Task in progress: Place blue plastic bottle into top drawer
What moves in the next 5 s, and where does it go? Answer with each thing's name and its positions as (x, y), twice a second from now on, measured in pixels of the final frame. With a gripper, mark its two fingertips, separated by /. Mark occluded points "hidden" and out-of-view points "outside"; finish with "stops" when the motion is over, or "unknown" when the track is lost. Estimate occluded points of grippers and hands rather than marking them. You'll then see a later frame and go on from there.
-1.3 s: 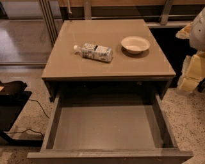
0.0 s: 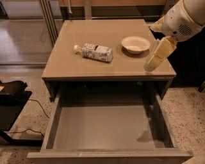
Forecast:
robot gripper with yellow fingers: (148, 69)/(151, 28) (138, 67)/(142, 26) (128, 66)/(133, 24) (117, 63)/(121, 24) (108, 62)/(112, 26) (101, 62)/(105, 30) (98, 63)/(102, 36) (95, 64)/(99, 41) (93, 60)/(97, 47) (93, 59)/(96, 47) (99, 59)/(103, 48)

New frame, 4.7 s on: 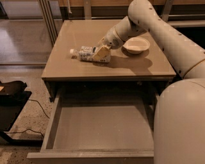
clear plastic bottle with blue label: (92, 54) (101, 55) (110, 58) (122, 66) (131, 78) (129, 89) (125, 99) (121, 109) (117, 118) (118, 115) (118, 115)
robot gripper with yellow fingers: (93, 58)/(96, 48) (102, 59)/(106, 47) (112, 62)/(115, 49) (123, 72)/(126, 57) (133, 85)/(137, 68) (131, 97)/(134, 80) (127, 107)/(131, 91) (122, 116)/(127, 101) (118, 125)/(123, 111) (118, 122)/(123, 109) (118, 122)/(123, 108)

